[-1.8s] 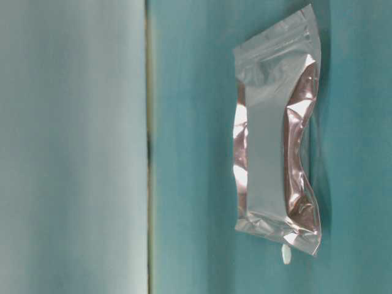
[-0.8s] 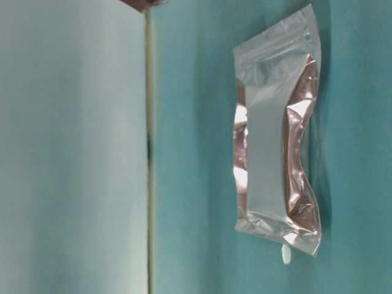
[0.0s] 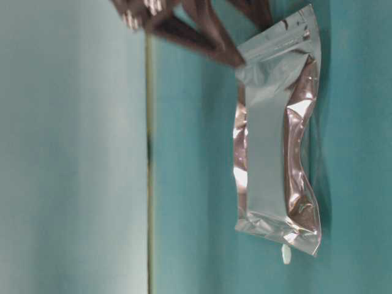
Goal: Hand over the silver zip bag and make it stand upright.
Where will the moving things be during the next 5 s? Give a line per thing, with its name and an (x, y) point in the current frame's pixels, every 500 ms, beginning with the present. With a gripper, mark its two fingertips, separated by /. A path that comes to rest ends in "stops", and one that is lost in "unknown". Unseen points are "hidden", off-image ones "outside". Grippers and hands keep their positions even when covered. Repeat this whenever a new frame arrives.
silver zip bag: (277, 135) (277, 137) (277, 144) (250, 134) (202, 106) (167, 107) (148, 118) (162, 133) (168, 135) stops
left gripper: (243, 64)/(270, 32) (249, 96)/(266, 48) (272, 88)/(275, 72) (215, 82)/(216, 74) (137, 85)/(138, 79) (104, 105)/(107, 101) (92, 130)/(95, 128) (110, 147)/(112, 144) (118, 150)/(121, 148) stops

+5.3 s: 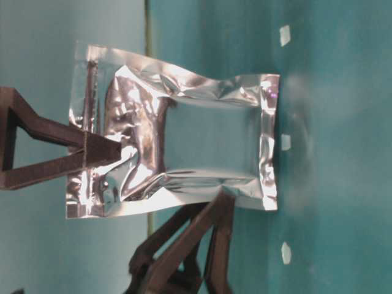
left gripper: (121, 151)/(124, 149) (121, 154)/(124, 153) (123, 159)/(125, 156) (127, 156)/(129, 153) (120, 148)/(122, 145) (78, 109)/(80, 104) (36, 70)/(37, 62) (9, 51)/(11, 47) (6, 20)/(9, 17) (13, 9)/(18, 5) (15, 11)/(20, 6)
right gripper: (228, 193)/(201, 188) (233, 135)/(204, 137) (233, 130)/(220, 132) (233, 130)/(223, 132) (235, 130)/(225, 133) stops

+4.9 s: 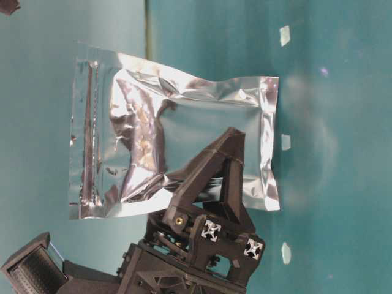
left gripper: (15, 12)/(20, 7) (16, 10)/(20, 5) (18, 9)/(23, 4) (19, 8)/(24, 3) stops

